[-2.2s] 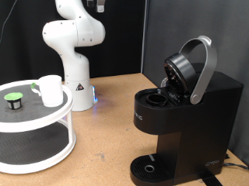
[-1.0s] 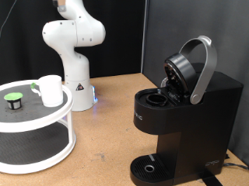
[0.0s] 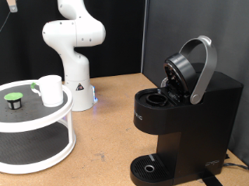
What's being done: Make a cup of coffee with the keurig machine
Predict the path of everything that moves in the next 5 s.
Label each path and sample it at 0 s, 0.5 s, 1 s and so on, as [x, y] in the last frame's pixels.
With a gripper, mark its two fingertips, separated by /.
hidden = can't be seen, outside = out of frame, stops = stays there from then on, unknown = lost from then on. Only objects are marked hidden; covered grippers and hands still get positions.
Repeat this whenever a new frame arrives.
white robot gripper: [14, 10]/[11, 5] [22, 16]/[13, 10] [23, 24]/[10, 18] [20, 40]/[2, 34] [19, 51]/[0, 45] [20, 63]/[0, 56] [21, 79]/[0, 72] [25, 90]/[2, 82] [25, 93]/[3, 87] [24, 96]/[4, 89] [22, 98]/[4, 92]

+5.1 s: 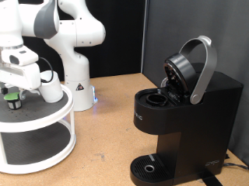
coffee pod with green lid: [14, 101] [11, 100] [9, 98] [8, 98] [6, 97] [5, 97] [5, 99] [7, 103] [9, 106] [6, 106] [6, 106]
white robot gripper: [22, 98]/[5, 92] [17, 97]/[5, 93] [15, 97]/[5, 94] [18, 98]/[2, 93] [21, 100]/[0, 93] [22, 100]/[0, 92] [20, 103]/[0, 93] [19, 104]/[0, 94] [20, 103]/[0, 93] [24, 100]/[0, 91] [24, 101]/[0, 93]

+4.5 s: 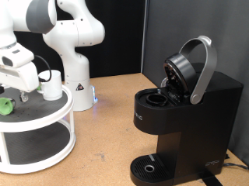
white robot gripper: [24, 100]/[0, 91] [24, 101]/[0, 93] [24, 101]/[0, 95] [20, 102]/[0, 97] [16, 104]/[0, 100] [15, 105]/[0, 101] [17, 108]/[0, 103] [19, 109]/[0, 105] [18, 109]/[0, 106] [14, 109]/[0, 106] [14, 106]/[0, 104]

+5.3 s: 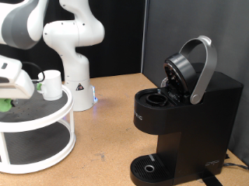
coffee pod with green lid: [5, 102] [3, 95] [7, 90] [22, 89] [35, 85] [49, 79] [66, 73] [79, 69] [92, 65] [107, 60] [121, 54]
white robot gripper: [13, 104]/[0, 102] [11, 96]/[0, 95] [16, 91]/[4, 91] [31, 89]/[13, 92] [45, 84]/[23, 90] [58, 78]/[38, 82] [73, 73]/[56, 74] [86, 70]/[69, 69] [100, 67]/[82, 64] [114, 62]/[97, 58] [129, 58]/[111, 52]

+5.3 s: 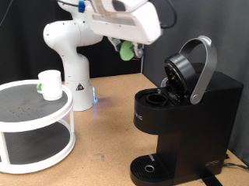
coffee pod with green lid: [130, 51] [132, 57] [134, 64] [140, 73] [146, 83] [150, 85] [149, 87] [151, 89] [152, 91] stops
white robot gripper: [138, 55]/[120, 48] [140, 62]/[122, 55] [142, 69]/[123, 62] [147, 79]/[129, 72] [153, 89]/[136, 82] [157, 90]/[139, 83] [157, 92]/[138, 86] [159, 94]/[140, 87] [162, 95]/[142, 90] [162, 96]/[142, 91] [164, 97]/[140, 91]

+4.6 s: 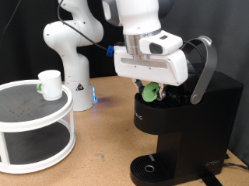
coffee pod with green lid: [153, 92] [151, 92] [149, 92] [155, 99] [157, 100] stops
white robot gripper: [162, 96]/[142, 91] [165, 97]/[139, 91] [168, 98]/[138, 90] [175, 94]/[144, 87] [180, 90]/[149, 84] [176, 88]/[145, 81] [175, 83]/[146, 76] [165, 74]/[141, 67] [154, 66]/[135, 58] [146, 58]/[130, 50] [141, 50]/[125, 44]

